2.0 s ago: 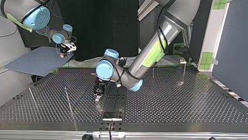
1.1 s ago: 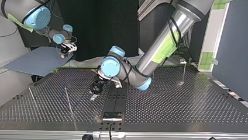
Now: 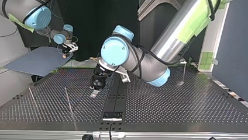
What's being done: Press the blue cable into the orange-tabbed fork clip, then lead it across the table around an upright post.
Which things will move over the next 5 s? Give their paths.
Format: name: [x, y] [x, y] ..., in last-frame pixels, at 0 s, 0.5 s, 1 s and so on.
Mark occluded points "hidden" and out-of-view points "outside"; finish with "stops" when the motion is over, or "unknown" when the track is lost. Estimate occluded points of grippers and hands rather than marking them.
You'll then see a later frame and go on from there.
robot's left gripper: [93, 92] [78, 93] [75, 76] [77, 73] [68, 78] [78, 77] [80, 77] [88, 76] [94, 79] stops

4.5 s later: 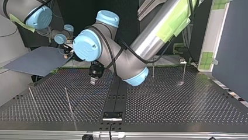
robot's left gripper: [95, 79] [95, 80] [95, 80] [95, 80] [97, 79] [95, 79] [99, 80] [105, 78] [112, 74] [115, 69] [120, 64]

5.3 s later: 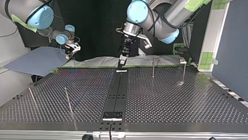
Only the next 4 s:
robot's left gripper: [122, 61] [126, 55] [130, 49] [136, 44] [144, 40] [145, 38] stops

